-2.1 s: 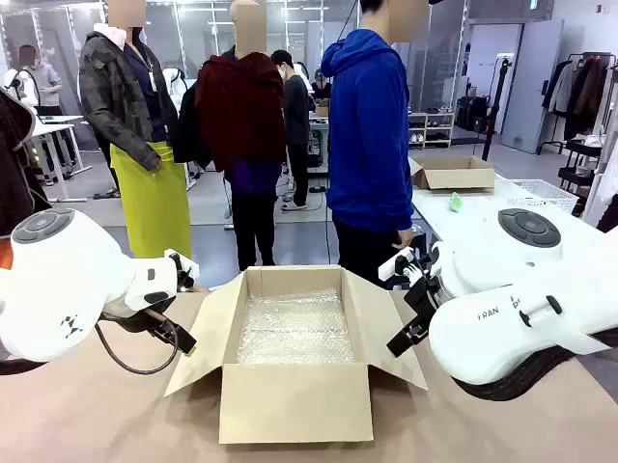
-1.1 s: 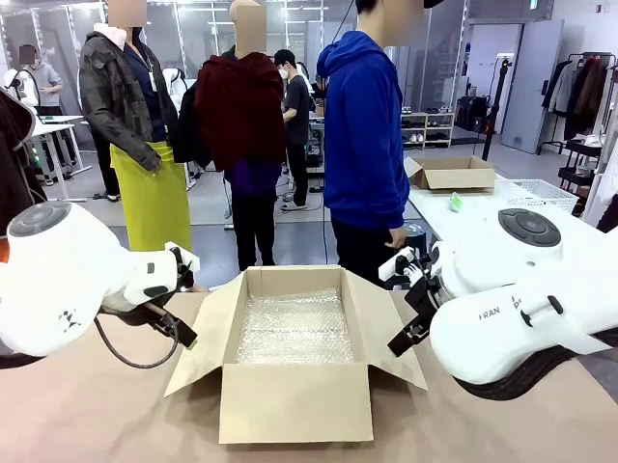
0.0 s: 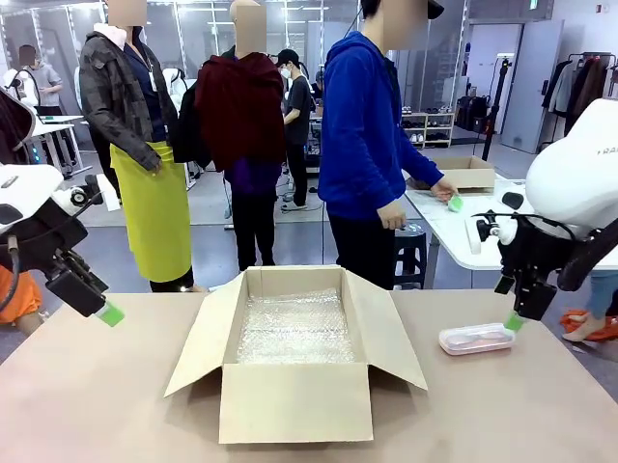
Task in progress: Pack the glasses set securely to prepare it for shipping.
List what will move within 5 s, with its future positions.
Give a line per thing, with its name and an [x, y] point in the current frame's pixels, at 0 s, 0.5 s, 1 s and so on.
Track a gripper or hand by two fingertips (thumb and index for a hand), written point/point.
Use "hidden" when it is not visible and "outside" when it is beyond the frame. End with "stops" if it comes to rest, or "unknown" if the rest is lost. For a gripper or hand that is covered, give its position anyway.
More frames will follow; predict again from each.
clear case with pink glasses: [477, 339] [477, 339] [477, 339] [477, 339] [477, 339] [476, 337] [475, 334] [479, 292] [437, 265] [361, 247] [309, 271]
clear case with green glasses: hidden hidden [454, 161] [445, 162] [437, 163] [434, 160] [436, 156] [439, 167] hidden [438, 175] hidden
right gripper: [511, 329]/[499, 292] [514, 331]/[500, 294] [501, 337]/[481, 308] [495, 345]/[476, 317] [489, 353]/[471, 325] [484, 353]/[470, 329] [480, 349]/[471, 330] [481, 309]/[474, 289] [439, 279]/[434, 262] [360, 259]/[360, 244] [309, 283]/[310, 268]
human hand on the left: [406, 218]/[399, 229] [511, 179]/[508, 191] outside outside [445, 148]/[439, 160] [448, 142]/[444, 154] [454, 132]/[452, 143] [441, 166]/[438, 180] [433, 169]/[432, 181] [439, 169]/[438, 181] outside
human hand on the right: [457, 190]/[451, 201] outside outside outside [422, 162]/[417, 169] [426, 160]/[420, 167] [432, 157]/[426, 164] [436, 157]/[432, 167] [427, 161]/[426, 170] [434, 162]/[432, 173] outside

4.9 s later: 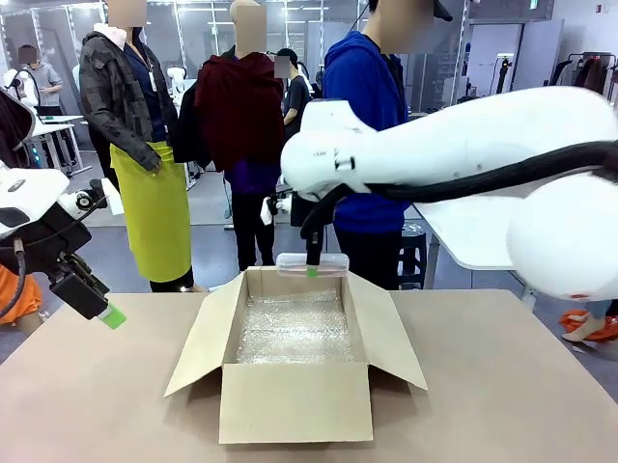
clear case with pink glasses: [312, 264] [298, 296] [299, 308] stops
clear case with green glasses: hidden hidden hidden [480, 154] [467, 152] [463, 152] hidden hidden hidden [422, 169] [409, 177]
right gripper: [312, 277]/[313, 261] [298, 309]/[299, 293] [298, 318]/[299, 304] [299, 315]/[300, 297] [299, 314]/[300, 294] [301, 311]/[302, 291] [308, 292]/[310, 274] [350, 281]/[357, 263] [402, 292]/[407, 271] [438, 308]/[444, 286] [450, 308]/[455, 286]
human hand on the left: outside outside outside [468, 150]/[466, 157] [458, 146]/[456, 156] [456, 146]/[454, 157] outside outside [433, 151]/[431, 167] [421, 159]/[423, 179] [403, 167]/[407, 188]
human hand on the right: outside outside outside outside outside outside outside outside [417, 178]/[410, 186] [399, 186]/[389, 196] [383, 195]/[373, 205]

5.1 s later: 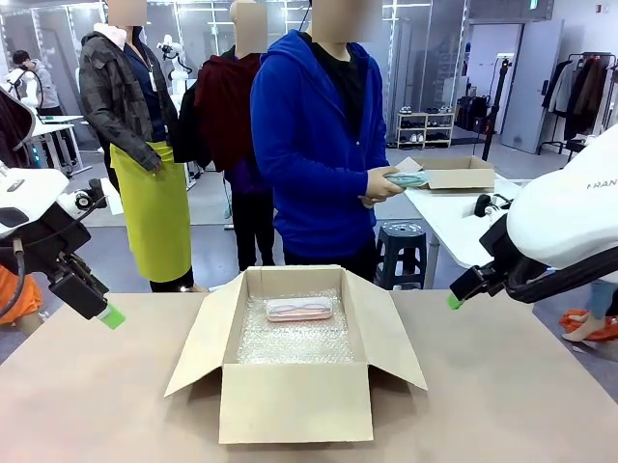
clear case with green glasses: [406, 179] [412, 171] [427, 167] [438, 167] [439, 167] [434, 170] stops
human hand on the left: [399, 169]/[404, 190] [405, 163]/[411, 183] [422, 160]/[428, 178] [434, 158]/[438, 176] [434, 158]/[437, 177] [429, 160]/[432, 179] stops
human hand on the right: [380, 197]/[370, 207] [389, 192]/[378, 203] [404, 189]/[393, 200] [414, 188]/[403, 199] [414, 188]/[404, 199] [409, 189]/[399, 199] stops

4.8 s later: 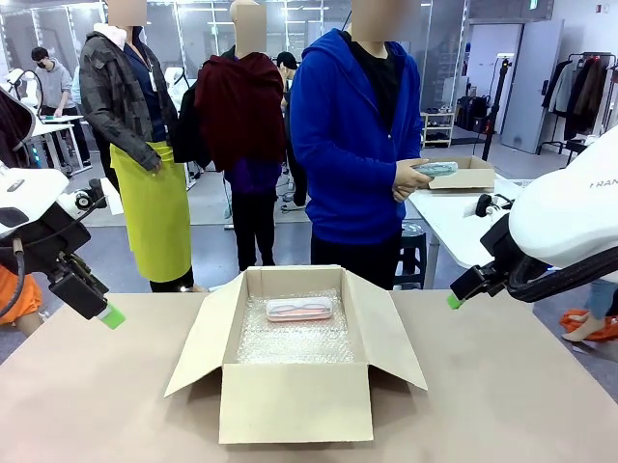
clear case with green glasses: [434, 170] [434, 170] [432, 179] [433, 185] [433, 190] [430, 198] [426, 206] [421, 211] [429, 222] [440, 247] [461, 295]
human hand on the left: [429, 161]/[432, 179] [429, 161]/[432, 179] [429, 168]/[430, 188] [432, 173]/[430, 194] [434, 178]/[431, 200] [427, 188]/[426, 209] [420, 198]/[422, 219] [417, 202]/[421, 223] [423, 210]/[433, 233] [433, 233]/[443, 258] [454, 281]/[469, 303]
human hand on the right: [409, 190]/[399, 201] [409, 190]/[399, 201] [410, 191]/[400, 201] [413, 191]/[404, 200] [418, 190]/[408, 200] [419, 193]/[412, 204] [420, 195]/[415, 208] [422, 197]/[418, 210] [425, 206]/[423, 219] outside outside

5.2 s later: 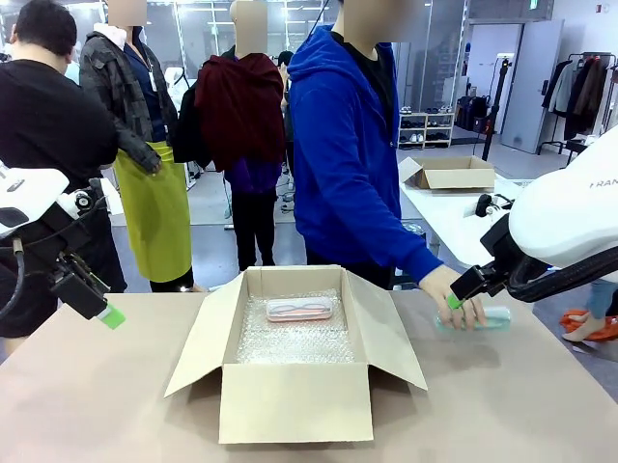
clear case with green glasses: [472, 318] [476, 341] stops
bubble wrap sheet: [410, 230] [410, 230] [410, 230] [410, 230] [410, 230] [410, 230] [412, 226] [414, 219] [414, 207] [433, 201] [453, 206]
right gripper: [451, 307]/[456, 286] [451, 307]/[456, 286] [451, 307]/[456, 286] [451, 307]/[456, 286] [456, 306]/[460, 284] [470, 296]/[473, 274] [485, 294]/[486, 270] [499, 302]/[496, 275] [506, 311]/[490, 282] [510, 315]/[493, 285] [500, 332]/[484, 302]
human hand on the left: [464, 305]/[484, 325] [448, 288]/[461, 299] outside outside outside [431, 219]/[435, 231] [430, 208]/[433, 221] [428, 190]/[430, 204] [426, 200]/[417, 213] [454, 200]/[447, 219] [477, 218]/[472, 234]
human hand on the right: outside [394, 226]/[391, 236] [399, 238]/[401, 245] [397, 240]/[402, 246] [392, 232]/[394, 238] outside outside [420, 170]/[425, 177] [423, 171]/[427, 178] [438, 168]/[440, 176] [447, 174]/[451, 182]

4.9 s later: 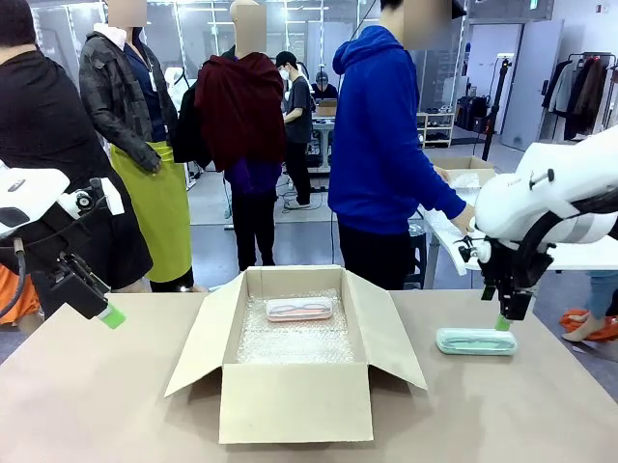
clear case with green glasses: [476, 341] [476, 341] [476, 341] [476, 341] [477, 338] [489, 316] [473, 282] [385, 278] [313, 285] [302, 305] [299, 332]
bubble wrap sheet: [452, 205] [456, 207] [461, 209] [463, 210] [463, 210] [463, 210] [463, 210] [482, 201] [494, 208] [497, 214] hidden
right gripper: [501, 330]/[486, 300] [494, 342]/[479, 312] [488, 354]/[473, 324] [483, 359]/[471, 331] [482, 356]/[474, 332] [493, 333]/[486, 311] [479, 299]/[472, 278] [389, 294]/[384, 274] [317, 300]/[314, 280] [307, 318]/[304, 300] [302, 347]/[300, 327]
human hand on the left: [476, 218]/[471, 234] [481, 218]/[477, 233] [486, 218]/[482, 231] [485, 218]/[480, 230] [472, 217]/[467, 229] [463, 216]/[456, 228] outside [477, 195]/[480, 205] [486, 194]/[490, 204] outside [478, 126]/[483, 134]
human hand on the right: [447, 174]/[451, 182] outside outside outside [436, 164]/[441, 168] outside outside outside outside outside outside

